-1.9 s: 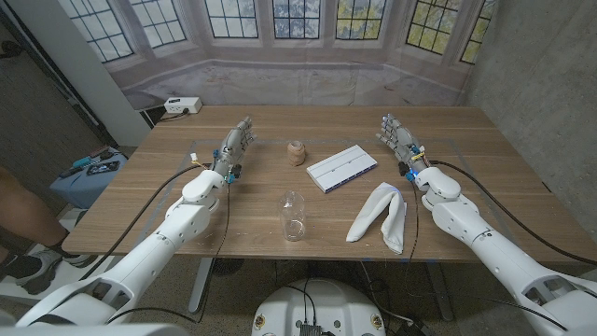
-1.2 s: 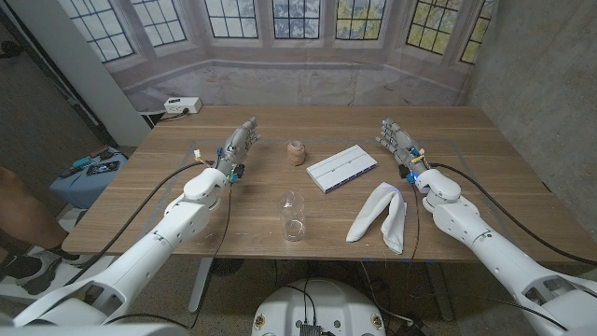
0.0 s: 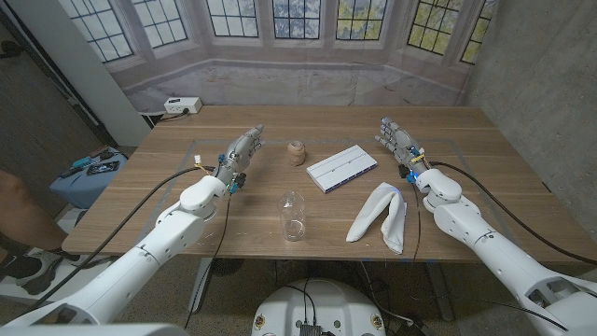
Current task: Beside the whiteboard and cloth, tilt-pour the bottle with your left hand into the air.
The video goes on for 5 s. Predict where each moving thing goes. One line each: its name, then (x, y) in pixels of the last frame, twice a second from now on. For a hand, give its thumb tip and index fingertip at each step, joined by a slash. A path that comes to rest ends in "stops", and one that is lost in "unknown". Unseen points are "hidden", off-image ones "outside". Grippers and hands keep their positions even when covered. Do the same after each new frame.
left robot hand: (264, 143)/(262, 125) (268, 146)/(268, 129) (271, 148)/(271, 131) (273, 151)/(273, 134) (276, 155)/(277, 138) (283, 160)/(284, 143) (290, 164)/(290, 148) (293, 167)/(290, 152) (293, 171)/(290, 156) (293, 176)/(290, 160) (293, 184)/(291, 165)
right robot hand: (375, 137)/(382, 119) (376, 133)/(383, 116) (378, 130)/(385, 113) (379, 129)/(386, 111) (381, 129)/(387, 111) (384, 130)/(389, 113) (387, 134)/(393, 116) (389, 135)/(395, 117) stops

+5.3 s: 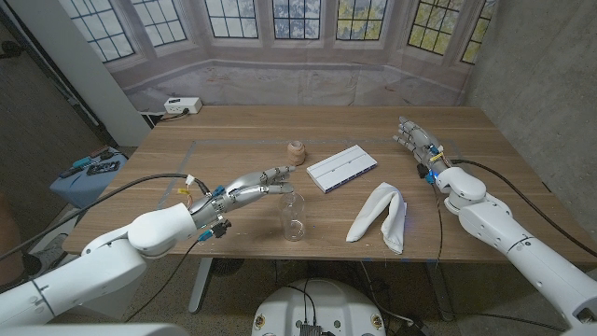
left robot hand: (293, 189)/(291, 168) (291, 193)/(288, 170) (291, 198)/(288, 171) (295, 205)/(293, 175) (294, 210)/(291, 176) (295, 213)/(291, 177) (298, 215)/(295, 179) (300, 220)/(298, 182) (299, 223)/(297, 184) stops
right robot hand: (394, 137)/(400, 119) (396, 139)/(403, 121) (398, 138)/(404, 121) (401, 140)/(407, 122) (402, 140)/(408, 122) (403, 141)/(409, 123) (403, 142)/(409, 125) (402, 144)/(409, 127) (401, 145)/(407, 128) (400, 147)/(406, 131) (401, 150)/(406, 133)

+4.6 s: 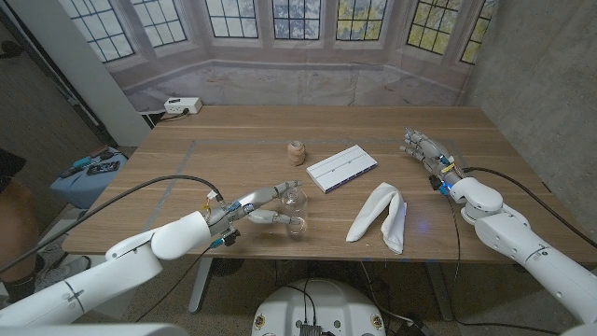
clear plastic bottle: (295, 212) (297, 211) (299, 210) (301, 210) (301, 208) (300, 203) (300, 198) (300, 196) (299, 193) (297, 188) (295, 180)
left robot hand: (299, 222)/(298, 183) (299, 222)/(303, 186) (299, 222)/(305, 190) (299, 222)/(304, 192) (298, 220)/(302, 191) (304, 215)/(301, 187) (307, 210)/(302, 182) (307, 207)/(302, 179) (305, 205)/(301, 176) (303, 200)/(299, 171) (300, 193)/(299, 164)

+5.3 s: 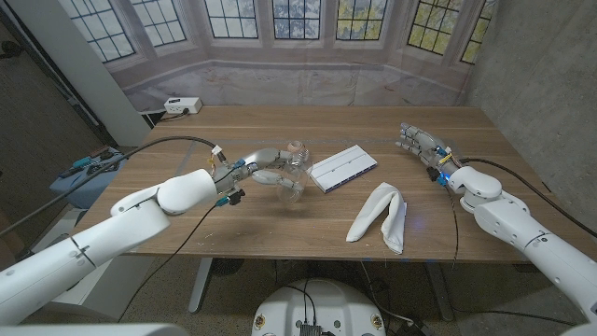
clear plastic bottle: (295, 175) (297, 175) (298, 176) (293, 176) (288, 176) (283, 177) (279, 181) (273, 185) (269, 184) (269, 180) (272, 176)
left robot hand: (298, 188)/(300, 159) (299, 186)/(303, 156) (297, 189)/(304, 160) (293, 188)/(301, 161) (288, 187)/(296, 161) (284, 187)/(293, 162) (279, 191)/(289, 166) (274, 196)/(285, 170) (267, 194)/(279, 169) (266, 191)/(279, 167) (269, 187)/(282, 164)
right robot hand: (396, 144)/(402, 126) (399, 142)/(404, 124) (401, 141)/(406, 123) (400, 140)/(406, 122) (399, 138)/(405, 121) (399, 136)/(405, 119) (400, 133)/(408, 116) (401, 132)/(409, 115) (400, 133)/(408, 115) (402, 133)/(410, 116) (405, 134)/(413, 117)

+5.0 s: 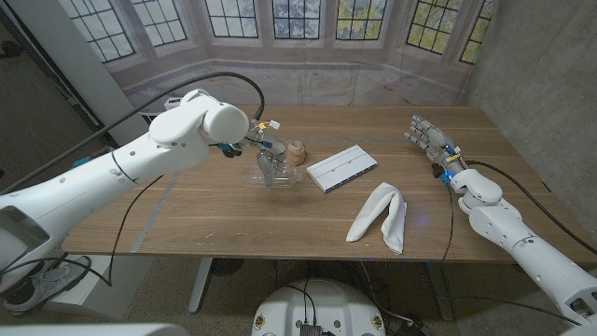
robot's left hand: (272, 182) (275, 182) (276, 179) (276, 180) (273, 178) (270, 177) (266, 177) stops

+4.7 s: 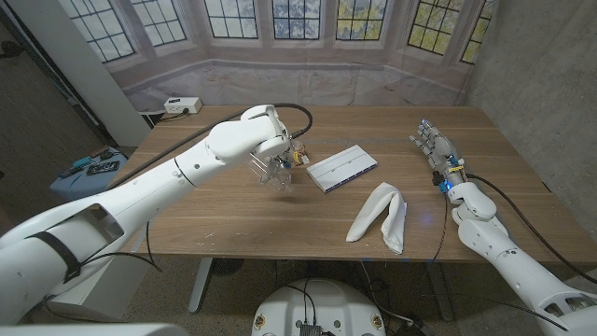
clear plastic bottle: (271, 170) (271, 171) (272, 172) (273, 171) (274, 170) (280, 167) (287, 164) (293, 162) stops
left robot hand: (262, 182)/(282, 163) (262, 181)/(282, 164) (263, 182)/(284, 165) (264, 181)/(284, 165) (265, 181)/(285, 164) (270, 178)/(290, 160) (278, 176)/(297, 156) (285, 175)/(304, 153) stops

